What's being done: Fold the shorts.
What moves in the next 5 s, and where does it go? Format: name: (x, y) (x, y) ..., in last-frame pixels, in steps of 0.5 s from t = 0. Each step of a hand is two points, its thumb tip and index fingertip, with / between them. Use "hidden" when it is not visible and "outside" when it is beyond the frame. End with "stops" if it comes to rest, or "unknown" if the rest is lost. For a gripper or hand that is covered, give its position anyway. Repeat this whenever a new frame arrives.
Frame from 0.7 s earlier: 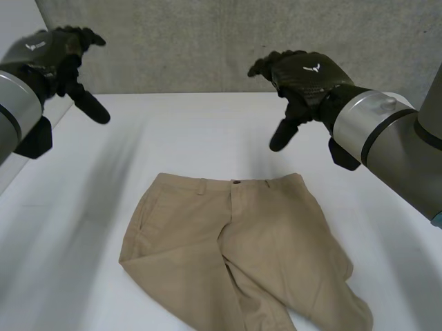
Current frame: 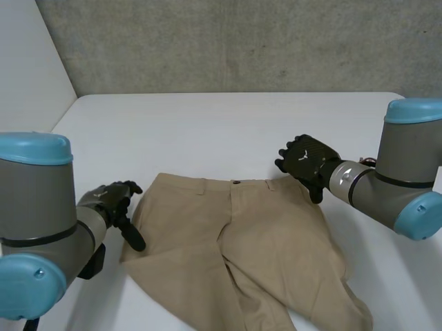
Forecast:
khaki shorts: (242, 254) (242, 256) (248, 260) (273, 266) (274, 267) (272, 257) (259, 208) (248, 180) (239, 183) (230, 185) (227, 186)
left robot hand: (141, 247)/(140, 191) (141, 204)/(143, 175) (146, 177)/(149, 162) (165, 203)/(167, 161) (174, 212)/(173, 173) (178, 214)/(177, 202) (173, 145)/(174, 134) (179, 128)/(179, 116) (202, 190)/(195, 172) (224, 252)/(211, 229) (232, 277)/(223, 258)
right robot hand: (316, 200)/(278, 164) (320, 211)/(288, 184) (338, 228)/(310, 208) (383, 243)/(353, 216) (304, 175)/(277, 133) (268, 176)/(244, 140) (269, 126)/(254, 101) (277, 108)/(265, 88) (296, 139)/(278, 116) (314, 170)/(291, 143) (317, 177)/(295, 154)

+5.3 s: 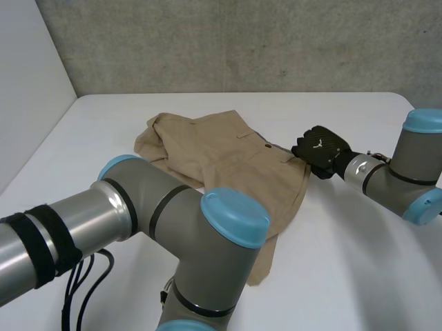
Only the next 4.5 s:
khaki shorts: (227, 185) (231, 176) (218, 190) (218, 190) (218, 190) (218, 190) (218, 190) (200, 169) (224, 200) (239, 171)
left robot hand: (235, 274)/(231, 263) (197, 217)/(202, 208) (173, 197)/(183, 183) (126, 245)/(122, 201) (139, 264)/(137, 238) (134, 249)/(134, 229) (134, 245)/(133, 226) (100, 169)/(113, 146) (142, 191)/(150, 174) (174, 135)/(178, 120)
right robot hand: (313, 170)/(296, 153) (335, 157)/(327, 146) (305, 223)/(297, 210) (310, 219)/(304, 207) (310, 221)/(304, 208) (305, 249)/(288, 213) (296, 244)/(283, 221) (325, 152)/(317, 139) (323, 210)/(307, 194) (305, 159)/(296, 144)

